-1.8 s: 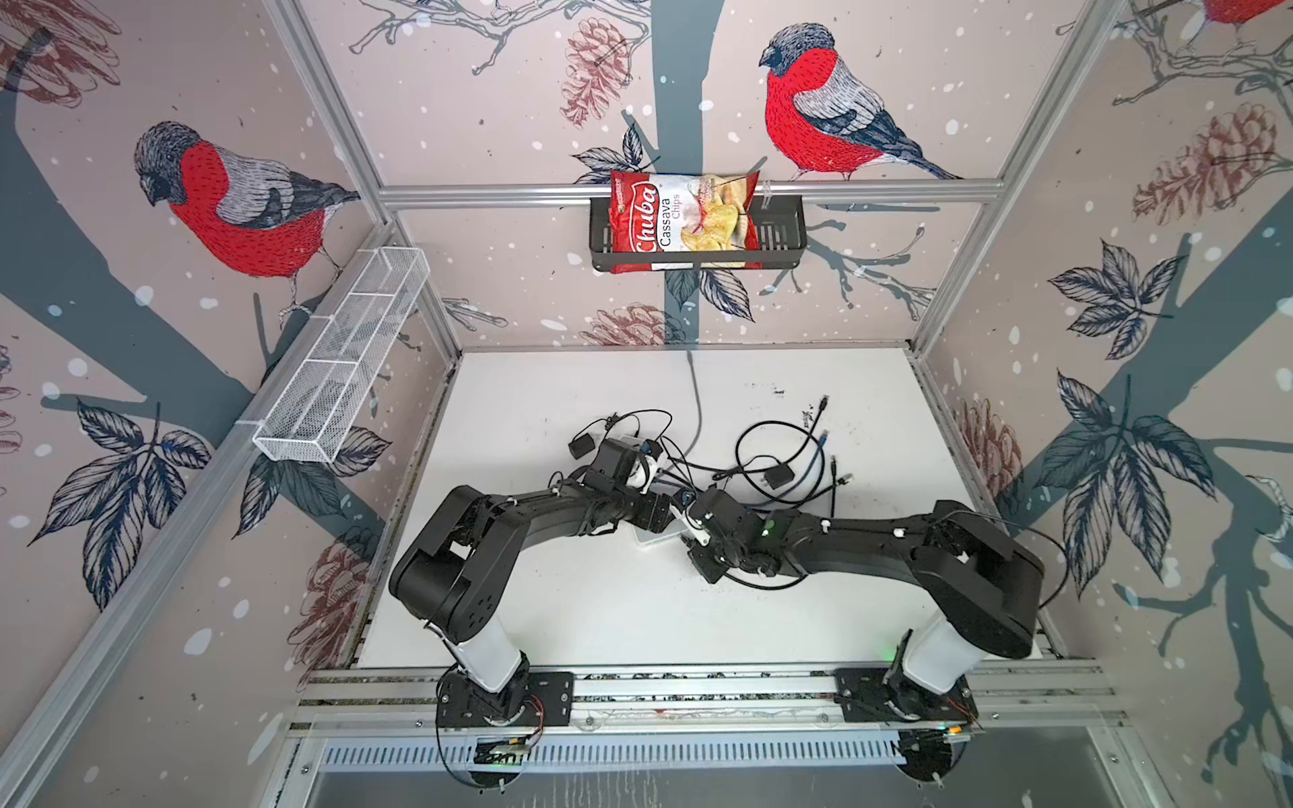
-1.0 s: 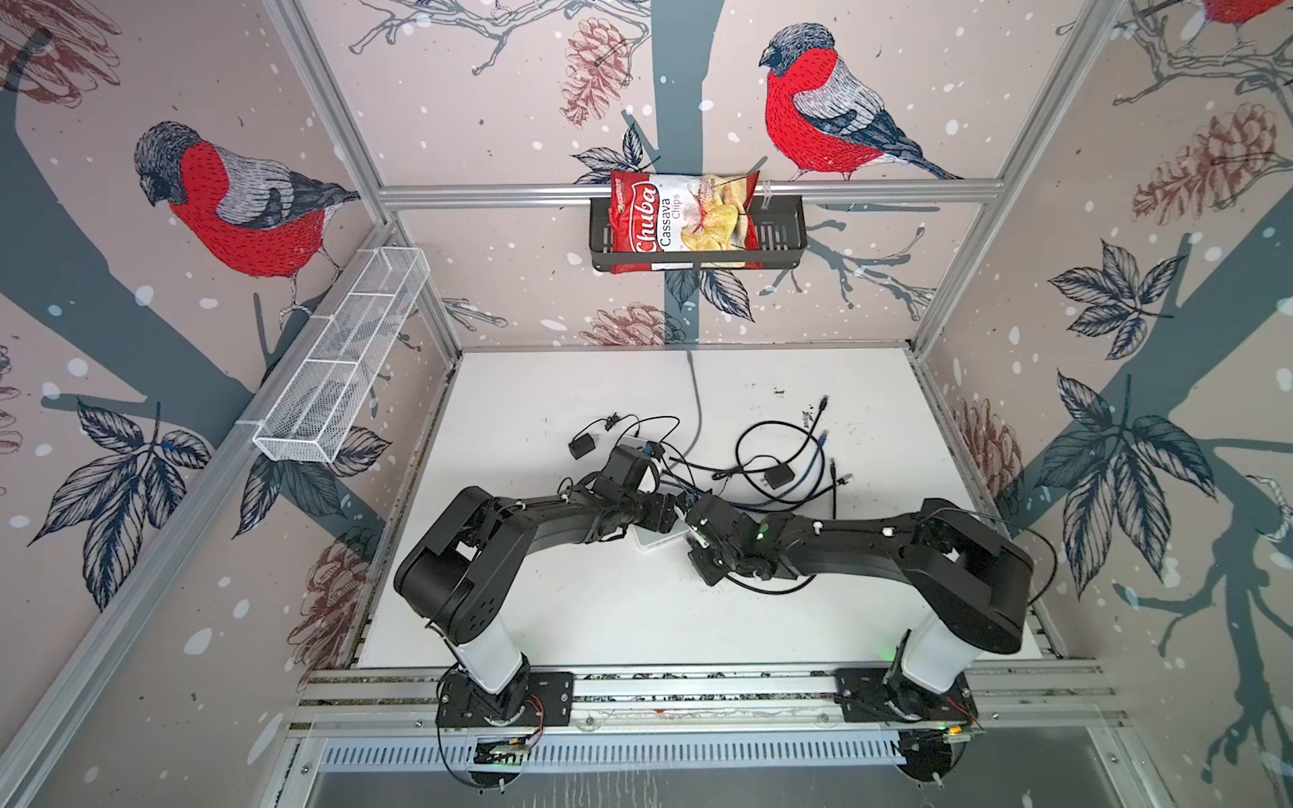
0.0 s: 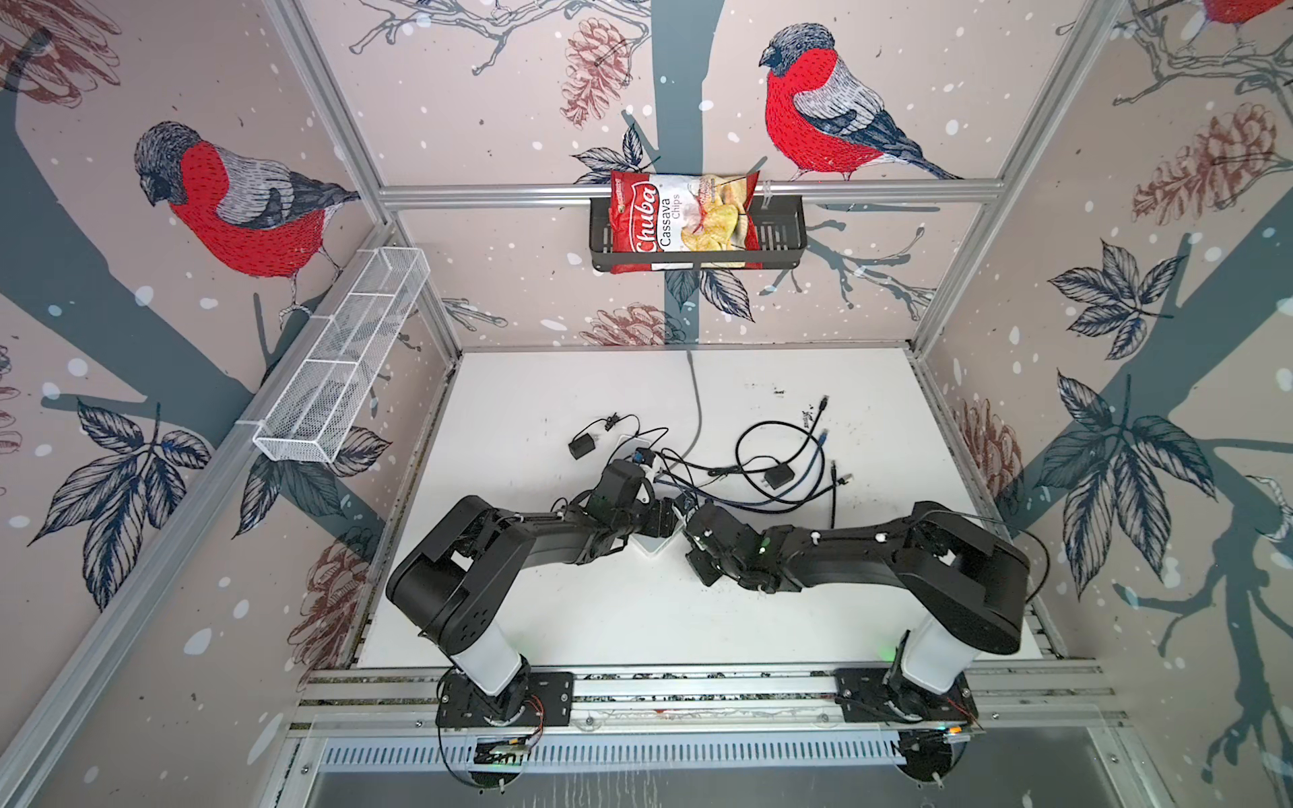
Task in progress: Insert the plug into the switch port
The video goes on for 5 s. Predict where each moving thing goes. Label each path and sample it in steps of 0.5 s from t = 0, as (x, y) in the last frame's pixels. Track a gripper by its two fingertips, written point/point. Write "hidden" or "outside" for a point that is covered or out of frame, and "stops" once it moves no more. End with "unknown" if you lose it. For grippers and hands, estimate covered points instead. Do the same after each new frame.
robot's left gripper: (653, 506)/(683, 512) (655, 507)/(684, 515) (657, 508)/(684, 517) (659, 509)/(687, 519) (662, 506)/(690, 518) (652, 504)/(686, 518) (627, 482)/(670, 494) (624, 479)/(667, 489) (612, 466)/(657, 474) (604, 468)/(650, 474) (600, 468)/(646, 473)
robot's right gripper: (696, 544)/(698, 542) (694, 539)/(696, 537) (694, 539)/(696, 537) (693, 537)/(695, 535) (694, 535)/(696, 533) (690, 535)/(692, 533) (675, 523)/(677, 521) (690, 542)/(692, 539) (694, 541)/(707, 528) (708, 432)/(726, 429) (695, 419)/(711, 417)

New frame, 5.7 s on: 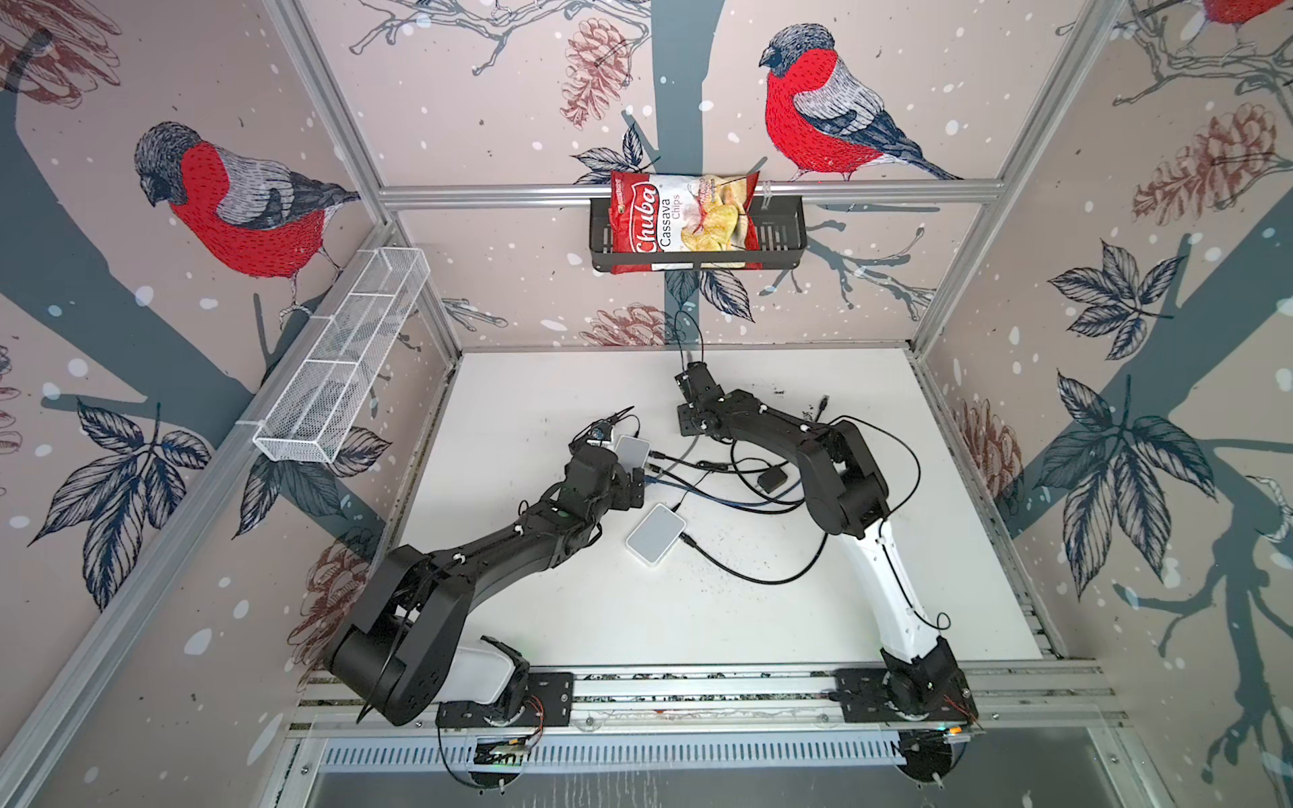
grey ethernet cable: (691, 418) (691, 418) (705, 416) (710, 409) (715, 403) (718, 401) (720, 405) (721, 415) (726, 421) (743, 415) (764, 405)
robot's right gripper: (689, 420)/(703, 418) (701, 418)/(703, 417) (726, 413)/(727, 412) (743, 389)/(744, 389) (744, 361)/(745, 361) (741, 352)/(741, 352) (731, 361)/(740, 358) (735, 410)/(751, 409) (740, 408)/(741, 408) (774, 398)/(774, 399) (802, 381)/(803, 382)

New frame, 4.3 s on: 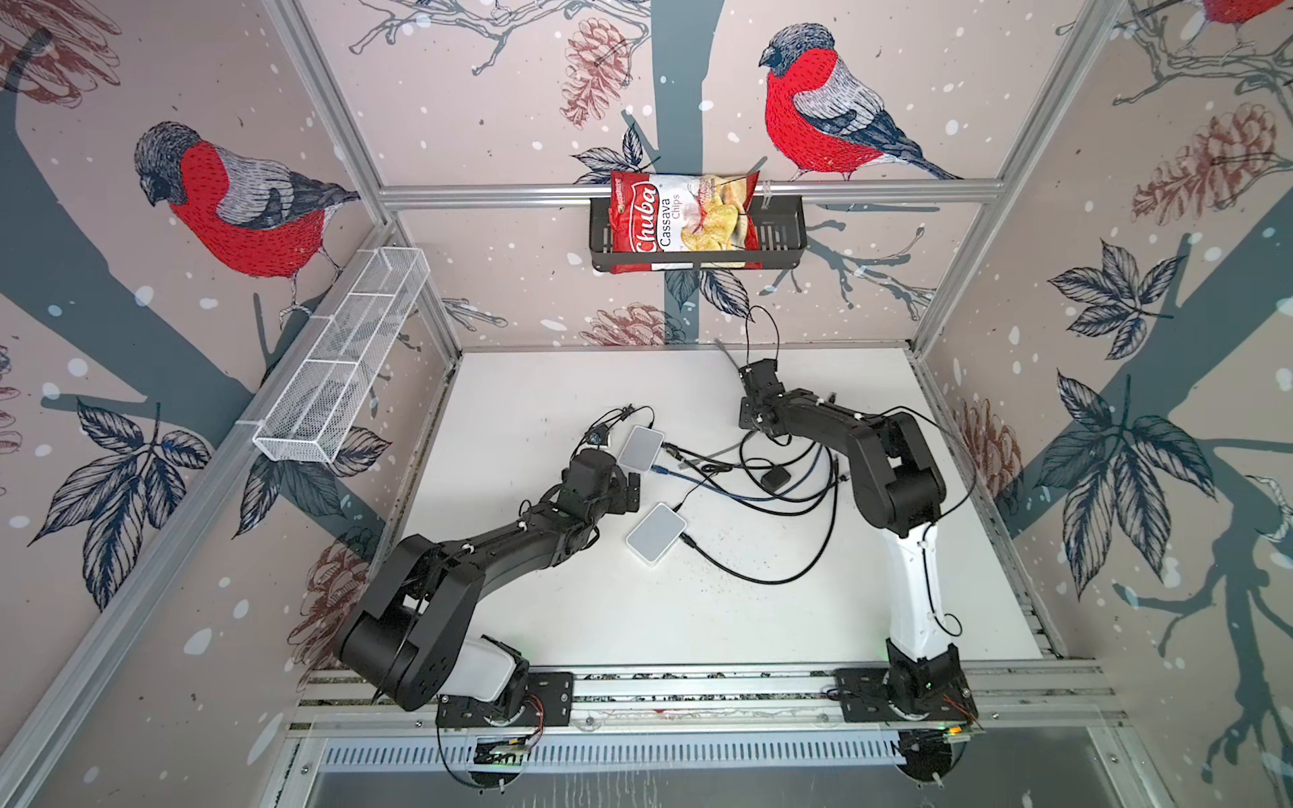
grey ethernet cable: (733, 422) (758, 404) (771, 411) (774, 435) (774, 447) (774, 454) (774, 454) (775, 470) (771, 486) (765, 492) (762, 497)
robot's left gripper: (588, 473)/(634, 477) (586, 474)/(632, 478) (587, 477)/(633, 482) (640, 480)/(678, 509) (693, 512)/(720, 551) (714, 520)/(729, 544) (722, 524)/(730, 536) (716, 527)/(720, 534) (710, 540)/(714, 547) (686, 550)/(690, 558) (690, 546)/(694, 555)
robot's right gripper: (761, 414)/(761, 414) (792, 380)/(793, 380) (803, 383)/(804, 384) (800, 423)/(801, 423) (799, 442)/(800, 442) (799, 443)/(800, 444) (799, 446)/(800, 446) (800, 457)/(804, 459) (761, 468)/(772, 463) (741, 493)/(747, 477) (722, 555)/(720, 540)

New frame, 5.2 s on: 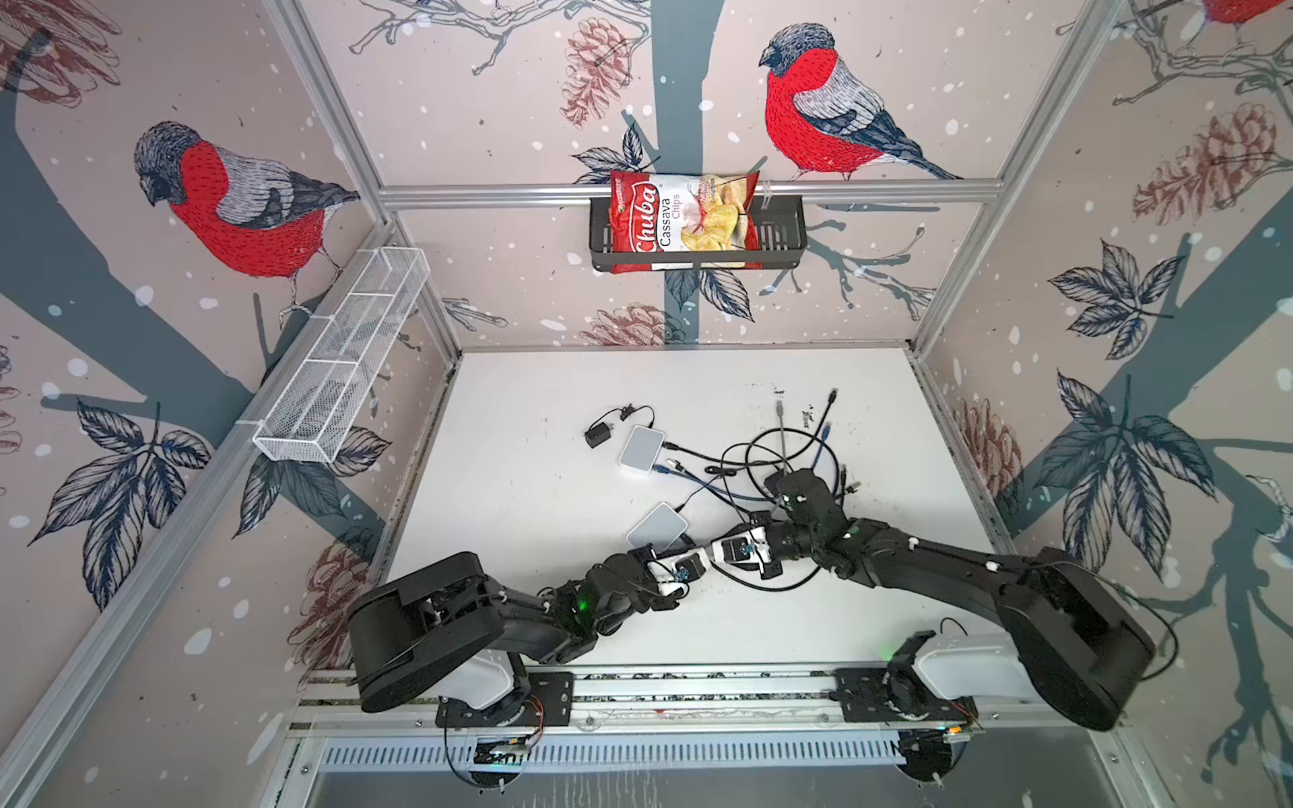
grey ethernet cable: (762, 499) (762, 499) (760, 501) (766, 499) (782, 509) (788, 529) stops
robot's left gripper: (692, 546)/(696, 555) (693, 548)/(697, 556) (689, 545)/(694, 555) (639, 487)/(685, 521) (609, 496)/(652, 511) (623, 514)/(659, 524) (629, 519)/(661, 527) (639, 523)/(667, 531) (646, 528)/(671, 536) stops
robot's right gripper: (716, 559)/(714, 543) (705, 552)/(703, 541) (699, 550)/(698, 547) (695, 535)/(695, 532) (698, 549)/(699, 546) (694, 567)/(695, 565) (692, 561)/(694, 559) stops

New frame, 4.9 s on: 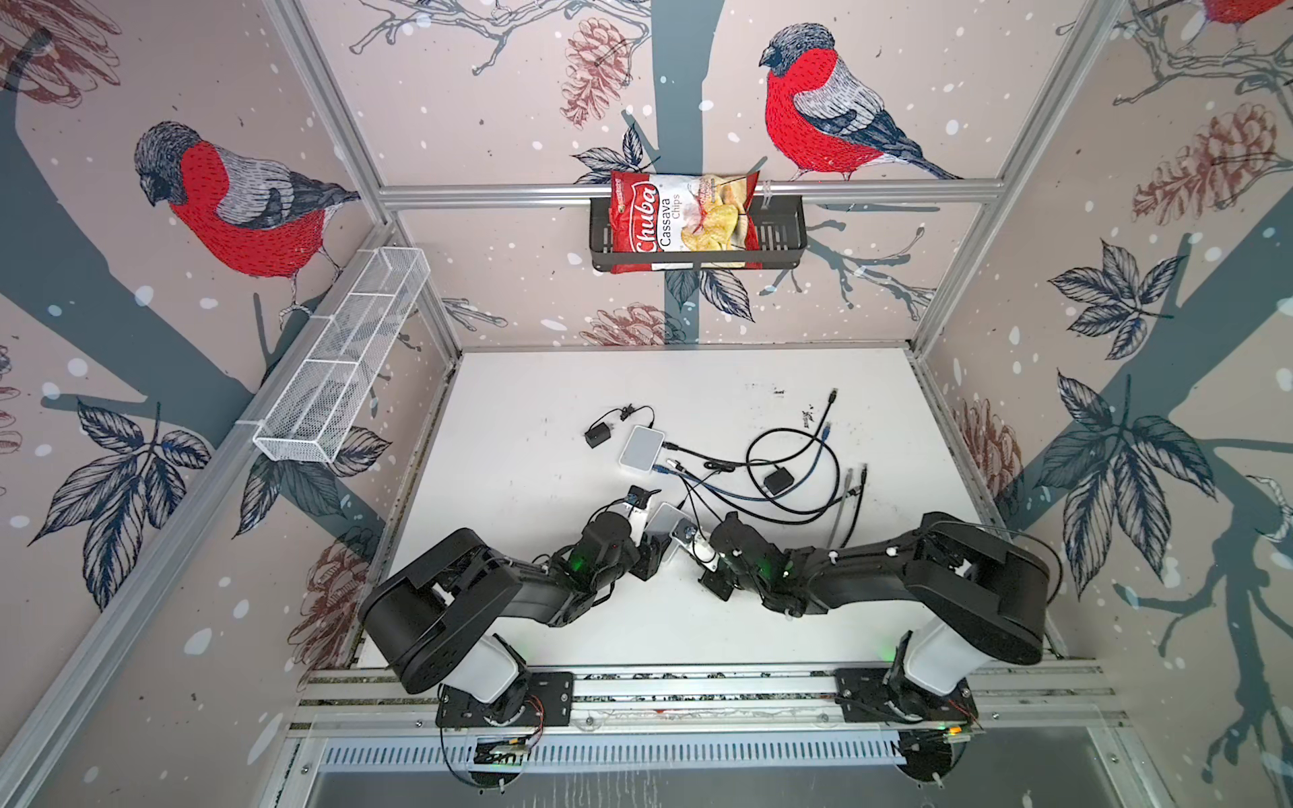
robot's left gripper: (651, 529)/(673, 541) (649, 522)/(670, 533) (647, 518)/(668, 527) (647, 522)/(676, 537) (651, 528)/(686, 550) (625, 509)/(665, 523) (592, 463)/(636, 466) (600, 449)/(640, 452) (605, 450)/(644, 454) (607, 447)/(645, 452) (620, 443)/(654, 450)
robot's right gripper: (692, 555)/(693, 552) (686, 549)/(687, 546) (684, 543)/(685, 540) (687, 545)/(688, 542) (681, 555)/(687, 544) (680, 545)/(692, 525) (695, 452)/(705, 442) (686, 466)/(691, 458) (684, 471)/(689, 465) (683, 465)/(684, 463) (690, 459)/(691, 457)

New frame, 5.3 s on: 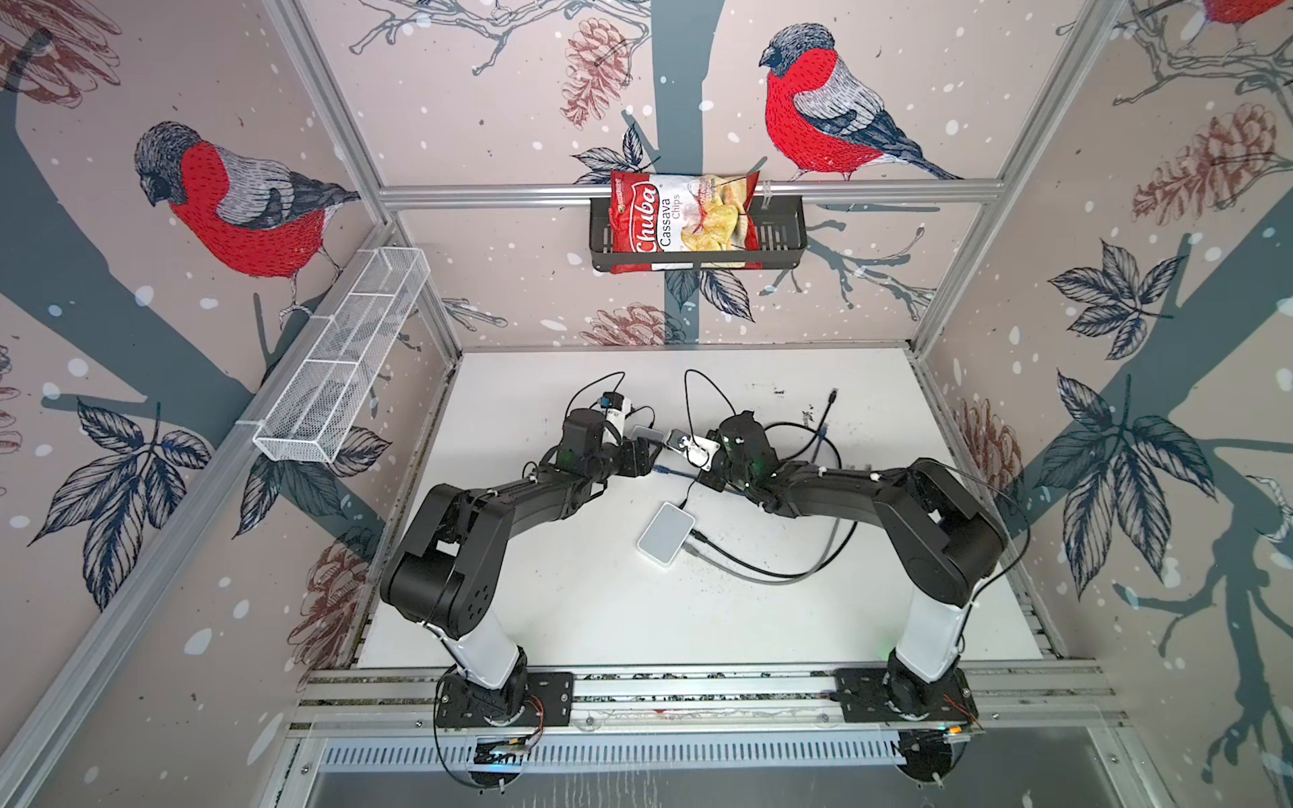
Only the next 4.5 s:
robot's left gripper: (634, 442)/(661, 445) (642, 451)/(668, 464) (665, 444)/(682, 460) (673, 454)/(681, 462) (672, 447)/(678, 453) (674, 453)/(677, 456) (670, 459)/(672, 464) (674, 475)/(676, 481) stops
robot's right gripper: (688, 451)/(689, 448) (685, 457)/(687, 455) (684, 459)/(685, 456) (684, 459)/(685, 457) (683, 460)/(684, 458) (683, 465)/(685, 461) (687, 449)/(690, 439) (692, 478)/(692, 467) (685, 492)/(683, 481) (676, 487)/(675, 481)

